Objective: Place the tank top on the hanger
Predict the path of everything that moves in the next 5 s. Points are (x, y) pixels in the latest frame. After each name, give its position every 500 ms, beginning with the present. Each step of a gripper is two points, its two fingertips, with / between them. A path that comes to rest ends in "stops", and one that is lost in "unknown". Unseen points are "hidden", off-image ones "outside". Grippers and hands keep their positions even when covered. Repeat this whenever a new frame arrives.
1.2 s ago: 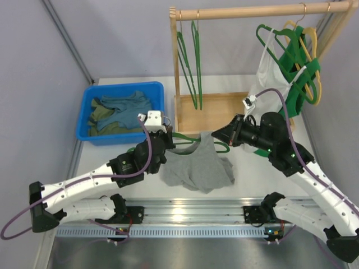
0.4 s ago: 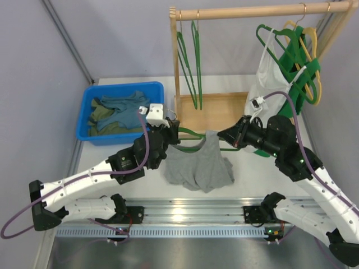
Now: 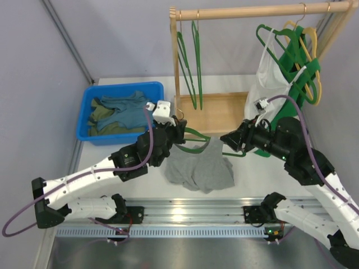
gray tank top: (200, 167) (200, 169) (200, 169) (201, 168) (204, 168) (226, 155) (231, 141) (237, 127) (242, 113) (243, 119) (241, 113)
green hanger: (192, 138) (201, 142) (202, 143) (206, 142) (217, 145) (251, 128) (257, 108) (266, 85) (274, 63) (271, 69) (269, 61)
empty green hanger: (197, 62) (197, 62) (197, 62) (197, 62) (197, 62) (201, 58) (186, 59) (185, 60) (181, 61) (185, 62) (182, 62)
robot's left gripper: (185, 121)/(185, 121) (196, 122)/(196, 122) (198, 122)/(198, 122) (197, 118)/(203, 121) (192, 119)/(198, 123) (187, 112)/(193, 118) (186, 111)/(192, 116) (188, 111)/(194, 116) (195, 113)/(200, 118) stops
robot's right gripper: (221, 137)/(229, 133) (209, 146)/(216, 136) (206, 145)/(209, 142) (210, 144)/(211, 143) (221, 148)/(222, 147) (257, 126)/(257, 126) (261, 112)/(262, 112) (275, 91)/(276, 91) (277, 64)/(278, 64) (275, 70)/(276, 70) (271, 59)/(272, 59)

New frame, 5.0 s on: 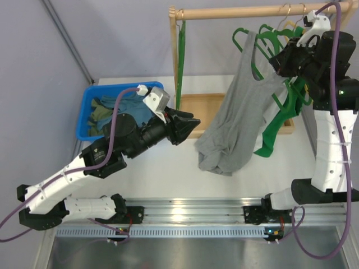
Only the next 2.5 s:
robot's left gripper: (193, 115)/(199, 120) (191, 115)/(197, 120) (192, 118)/(198, 123) (186, 120)/(192, 125) (168, 125)/(175, 128) (164, 147)/(171, 148)
robot's right gripper: (271, 59)/(272, 59) (269, 57)/(270, 57) (266, 61)/(276, 62) (277, 75)/(293, 75) (244, 112)/(255, 110) (215, 151)/(225, 149)

